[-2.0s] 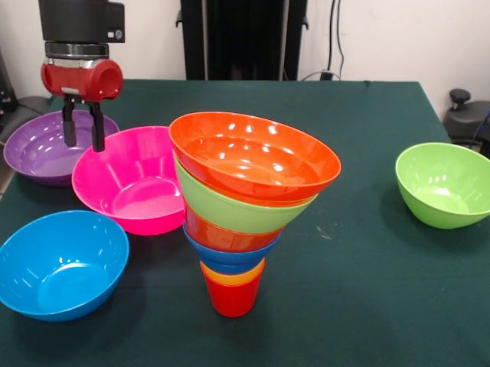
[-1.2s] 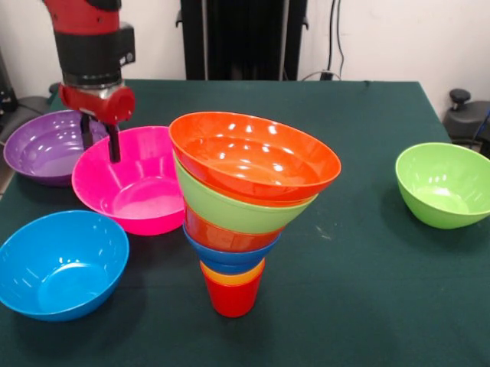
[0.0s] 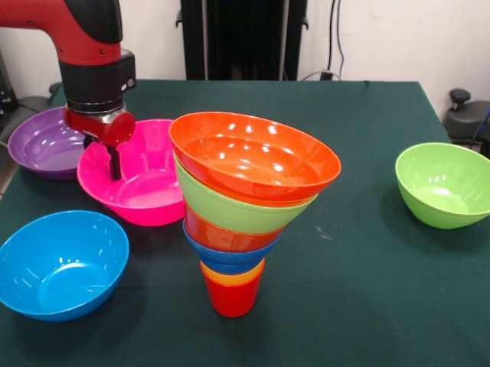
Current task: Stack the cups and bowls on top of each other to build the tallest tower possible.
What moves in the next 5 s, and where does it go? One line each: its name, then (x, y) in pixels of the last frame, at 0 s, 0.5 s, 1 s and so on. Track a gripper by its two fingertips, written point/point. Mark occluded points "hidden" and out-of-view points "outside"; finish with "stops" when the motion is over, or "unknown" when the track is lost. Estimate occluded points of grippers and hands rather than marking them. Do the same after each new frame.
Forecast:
pink bowl: (144, 171) (134, 175) (124, 166) (105, 151) (107, 145) (121, 142) (169, 119) (205, 93) (214, 89) (216, 113) (219, 114)
purple bowl: (64, 143) (60, 145) (54, 143) (42, 126) (47, 122) (63, 119) (102, 100) (129, 75) (135, 72) (127, 92) (124, 96)
gripper: (117, 182)/(99, 175) (110, 180)/(98, 175) (101, 171)/(92, 167) (79, 137)/(79, 137) (81, 130)/(81, 130) (92, 129)/(92, 129) (134, 109)/(134, 109) (168, 82)/(168, 82) (175, 79)/(174, 79) (188, 83)/(168, 75) (188, 83)/(168, 76)

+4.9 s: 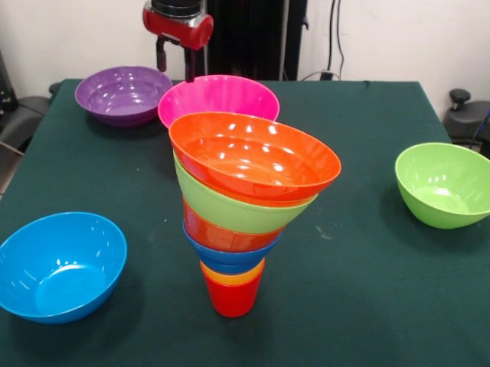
pink bowl: (219, 114) (219, 114) (219, 114) (219, 114) (211, 111) (211, 102) (211, 107) (214, 114) stops
gripper: (189, 83)/(169, 76) (188, 83)/(168, 75) (192, 88)/(172, 80) (199, 93)/(179, 85) (203, 97)/(185, 88) (207, 101)/(190, 93) (207, 101)/(191, 92) (197, 92)/(181, 81) (202, 91)/(185, 81) (201, 89)/(184, 79) (192, 85)/(177, 73)

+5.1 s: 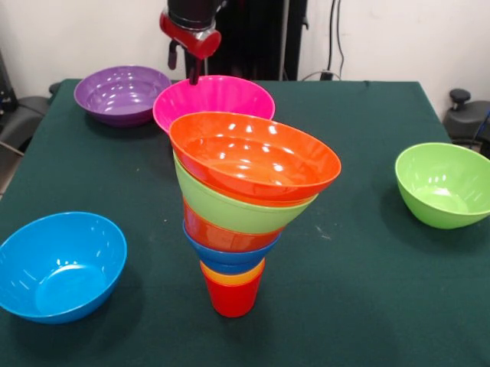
pink bowl: (214, 115) (208, 102) (215, 91) (222, 106) (224, 110) (224, 110) (224, 110) (229, 108) (229, 108) (230, 105) (229, 97)
gripper: (192, 86)/(177, 74) (198, 93)/(183, 83) (196, 97)/(182, 86) (187, 94)/(172, 84) (190, 96)/(175, 86) (199, 99)/(184, 89) (210, 102)/(195, 92) (203, 104)/(196, 99) (202, 105)/(194, 100) (196, 94)/(193, 93) (197, 74)/(197, 74)

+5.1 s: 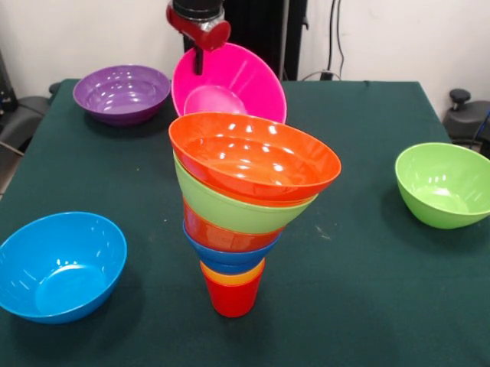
pink bowl: (229, 96) (235, 82) (237, 59) (234, 32) (235, 13) (241, 2) (255, 2) (257, 2) (252, 5) (261, 20) (279, 36)
gripper: (195, 79)/(195, 79) (202, 62)/(202, 62) (209, 38)/(209, 38) outside outside outside outside outside outside outside outside

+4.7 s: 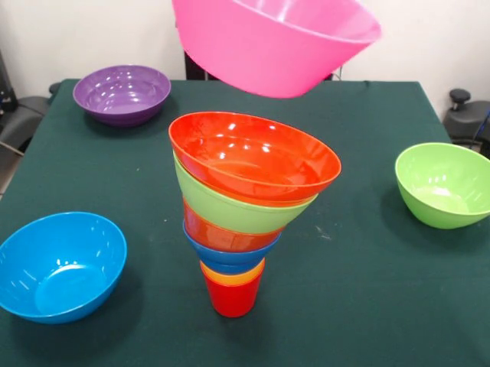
pink bowl: (268, 29) (286, 41) (290, 54) (274, 67) (279, 76) (292, 86) (281, 90) (275, 94) (271, 97) (280, 100) (284, 101)
gripper: outside (218, 7)/(218, 7) (219, 26)/(219, 26) (208, 42)/(208, 42) (215, 53)/(215, 53) (226, 63)/(226, 63) (219, 68)/(219, 68) (205, 74)/(205, 74) (206, 81)/(206, 81) (212, 85)/(212, 85) (217, 85)/(217, 85)

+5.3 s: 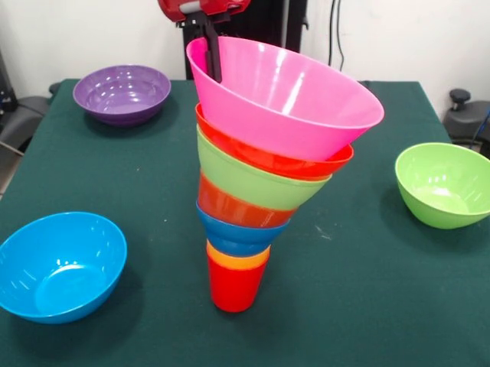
pink bowl: (280, 101) (281, 109) (287, 118) (284, 122) (276, 125) (268, 132) (265, 135) (265, 135) (265, 135) (262, 133) (256, 129)
gripper: (212, 85)/(212, 85) (210, 92)/(210, 92) (221, 107)/(221, 107) (215, 108)/(215, 108) (210, 109)/(210, 109) (206, 114)/(206, 114) (202, 118)/(202, 118) stops

